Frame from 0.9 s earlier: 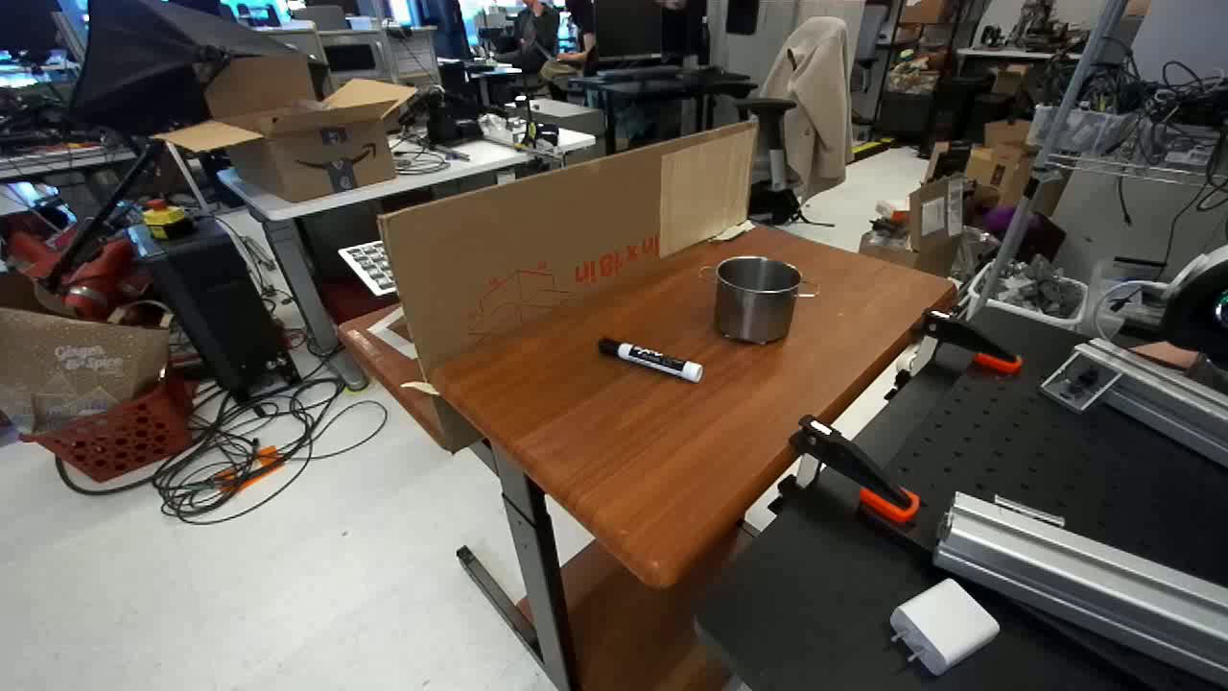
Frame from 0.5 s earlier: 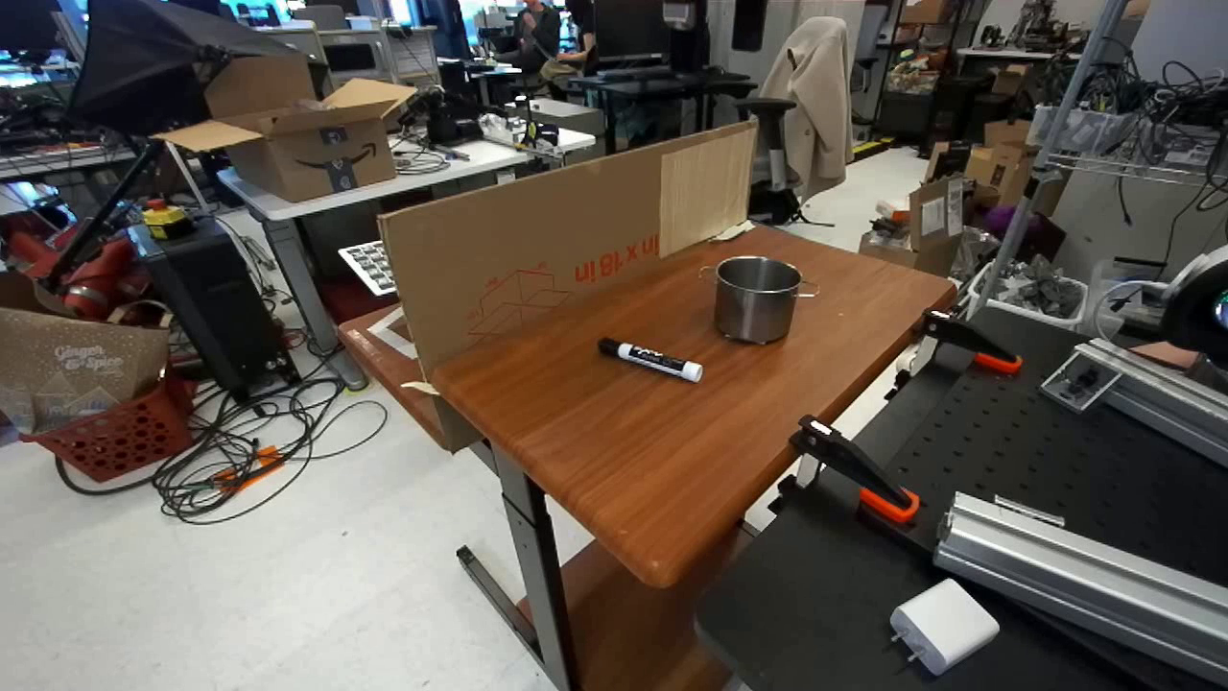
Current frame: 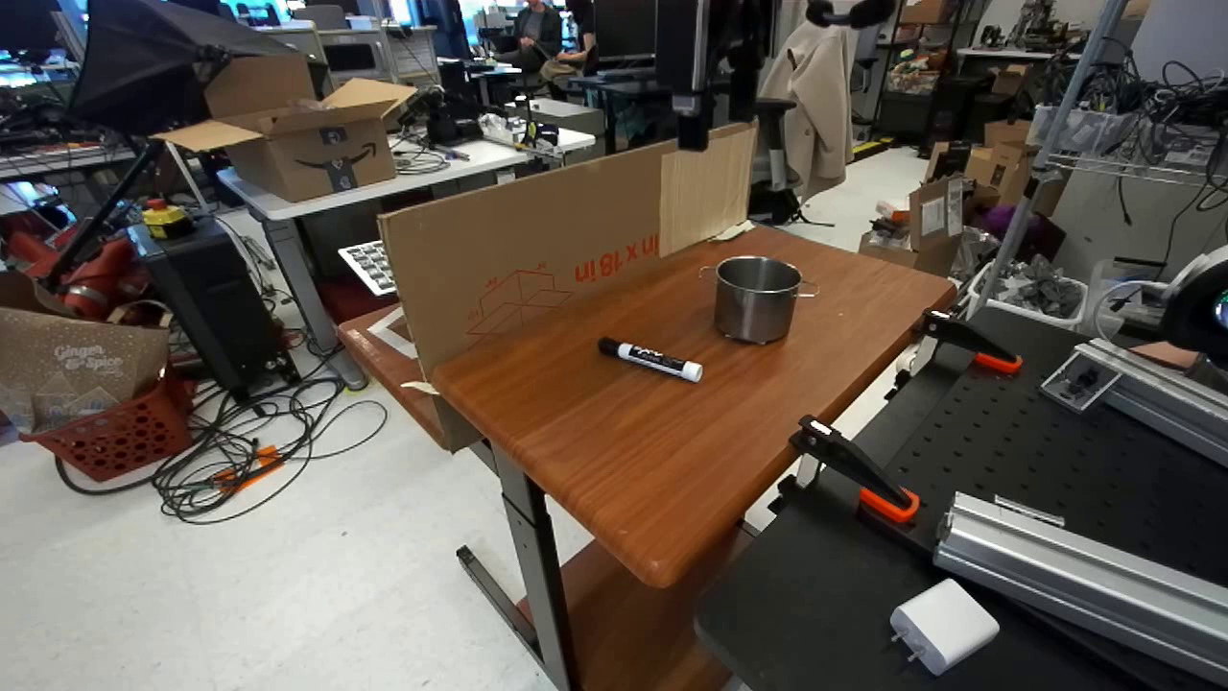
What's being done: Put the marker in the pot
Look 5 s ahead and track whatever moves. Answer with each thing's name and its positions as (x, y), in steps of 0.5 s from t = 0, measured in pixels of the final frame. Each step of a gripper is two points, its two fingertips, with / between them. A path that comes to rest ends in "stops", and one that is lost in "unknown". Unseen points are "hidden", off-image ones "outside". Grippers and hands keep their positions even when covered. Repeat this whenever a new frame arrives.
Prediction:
black and white marker: (650, 359) (650, 359) (650, 359) (650, 359) (650, 359) (650, 357) (650, 347) (640, 322) (634, 294) (650, 284) (674, 252)
gripper: (740, 119)/(697, 146) (686, 190)/(647, 219) (651, 266)/(616, 297) (629, 310)/(594, 344) (626, 336)/(599, 364) (617, 342)/(609, 349) (617, 334)/(609, 341) (606, 308)/(598, 315) (600, 270)/(592, 276) (617, 258)/(609, 264) (641, 217)/(633, 223)

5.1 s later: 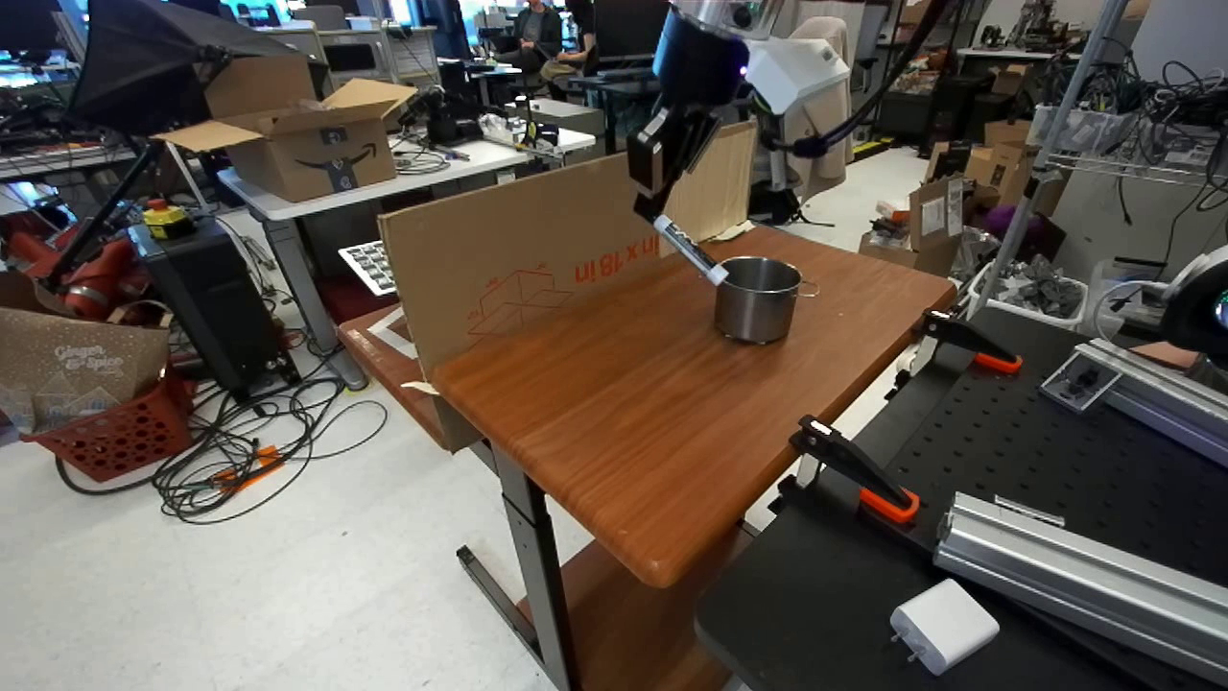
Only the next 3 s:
black and white marker: (681, 242) (706, 236) (728, 234) (736, 261) (744, 273) stops
gripper: (651, 209)/(642, 214) (690, 197)/(681, 201) (705, 201)/(695, 205) (710, 228)/(702, 233) (706, 229)/(687, 242) (708, 210)/(670, 235) (704, 209)/(665, 234)

